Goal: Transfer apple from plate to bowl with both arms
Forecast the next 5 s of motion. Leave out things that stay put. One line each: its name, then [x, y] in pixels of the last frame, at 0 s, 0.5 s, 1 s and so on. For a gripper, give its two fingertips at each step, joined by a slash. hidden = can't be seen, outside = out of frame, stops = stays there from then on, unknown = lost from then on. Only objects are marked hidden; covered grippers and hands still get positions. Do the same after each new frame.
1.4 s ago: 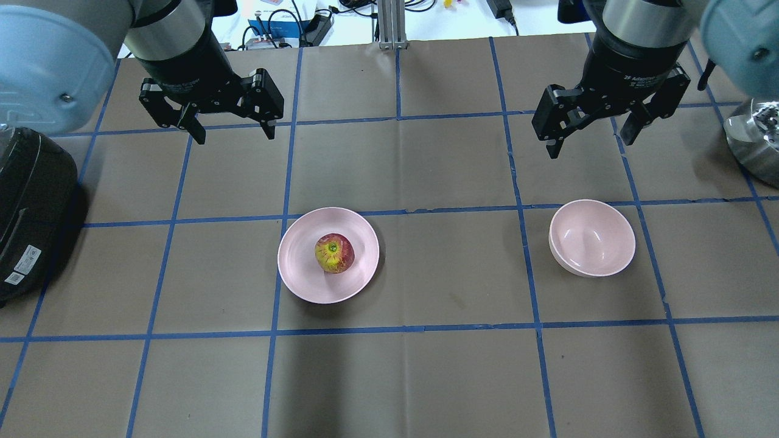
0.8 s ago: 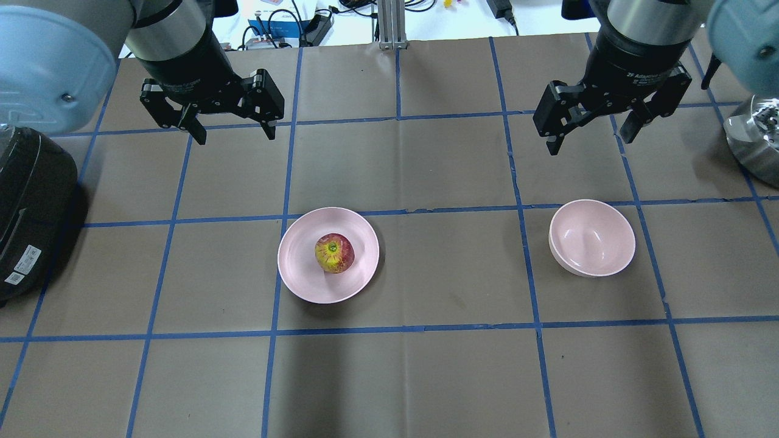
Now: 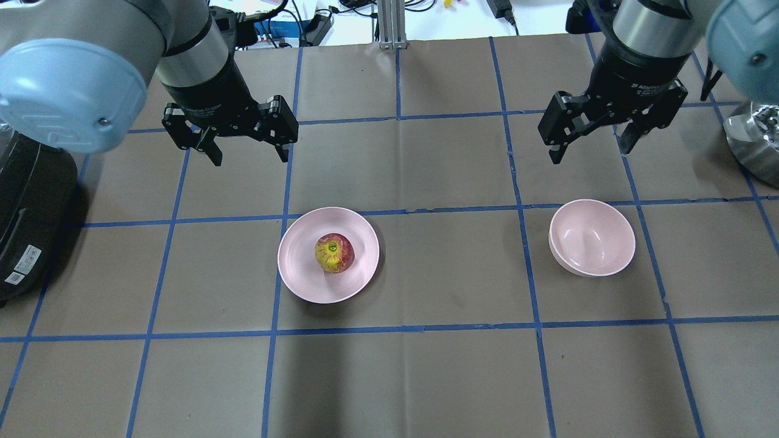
red-yellow apple: [333, 253] [333, 253] [333, 253] [333, 253] [333, 254] [335, 255] [336, 249] [328, 244] [347, 234] [408, 222] [457, 222]
pink bowl: [592, 237] [592, 237] [592, 237] [589, 236] [573, 228] [529, 220] [484, 229] [471, 235] stops
robot's left gripper: [225, 163]/[285, 160] [258, 212]/[311, 212] [285, 234]/[334, 237] [306, 229]/[348, 241] [315, 239]/[354, 255] [319, 244]/[356, 260] [326, 241]/[355, 255] [313, 236]/[348, 243] [317, 234]/[356, 230] [390, 215]/[428, 209] [443, 223]/[480, 217]
robot's right gripper: [561, 159]/[625, 151] [636, 194]/[691, 190] [613, 230]/[661, 228] [606, 252]/[641, 250] [610, 241]/[613, 241] [572, 223]/[574, 224] [513, 237]/[515, 238] [501, 243]/[515, 244] [515, 211]/[557, 214] [621, 185]/[673, 186] [692, 132]/[761, 133]

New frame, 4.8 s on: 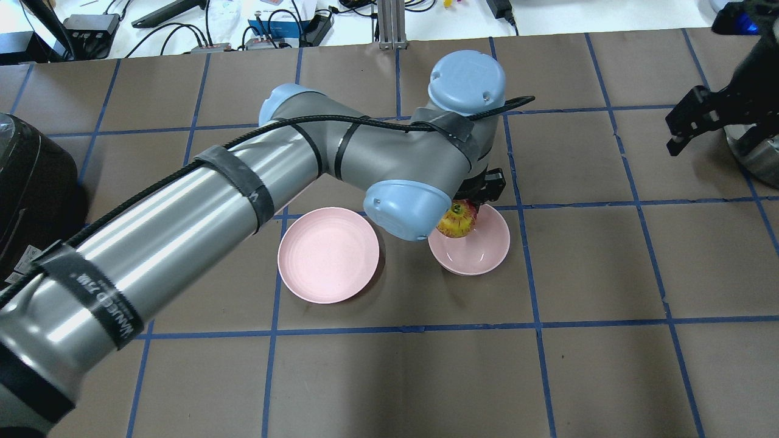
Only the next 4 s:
red-yellow apple: [456, 217] [458, 229] [460, 242] stops
robot's left gripper: [432, 215]/[469, 208] [445, 232]/[480, 227] [444, 243]/[478, 238] [436, 235]/[481, 228] [399, 185]/[449, 171] [308, 149]/[364, 138] [226, 156]/[290, 147] [217, 151]/[282, 145] [220, 137]/[282, 134]
robot's right gripper: [671, 154]/[734, 154] [683, 132]/[752, 133] [674, 142]/[741, 142] [675, 145]/[741, 145] [657, 143]/[724, 144] [587, 154]/[654, 151] [556, 160]/[625, 159] [541, 163]/[610, 161] [541, 163]/[610, 162]

